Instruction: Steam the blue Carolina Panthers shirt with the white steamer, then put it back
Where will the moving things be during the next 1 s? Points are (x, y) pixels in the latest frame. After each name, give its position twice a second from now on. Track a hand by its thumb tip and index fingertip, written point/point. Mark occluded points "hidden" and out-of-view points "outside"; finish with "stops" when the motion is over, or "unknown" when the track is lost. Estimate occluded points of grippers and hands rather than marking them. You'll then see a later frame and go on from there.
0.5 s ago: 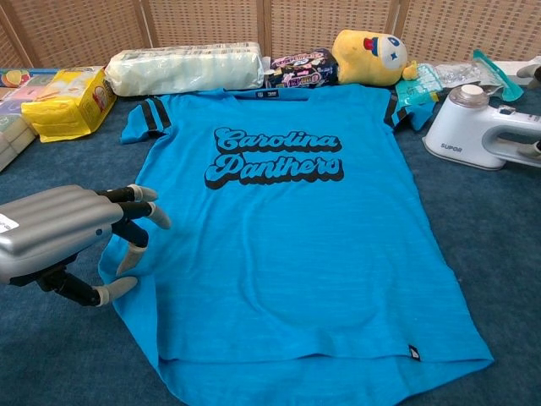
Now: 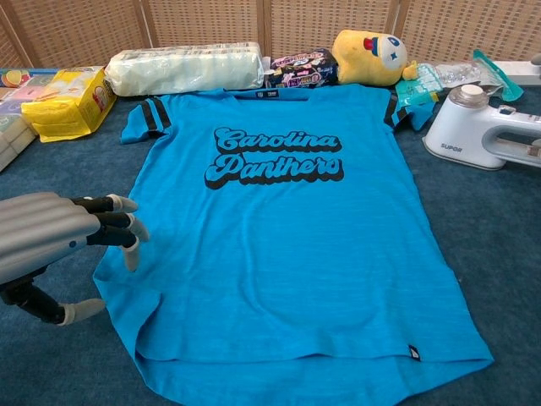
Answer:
left robot hand: (104, 304)/(133, 270) (25, 307)/(78, 245) outside

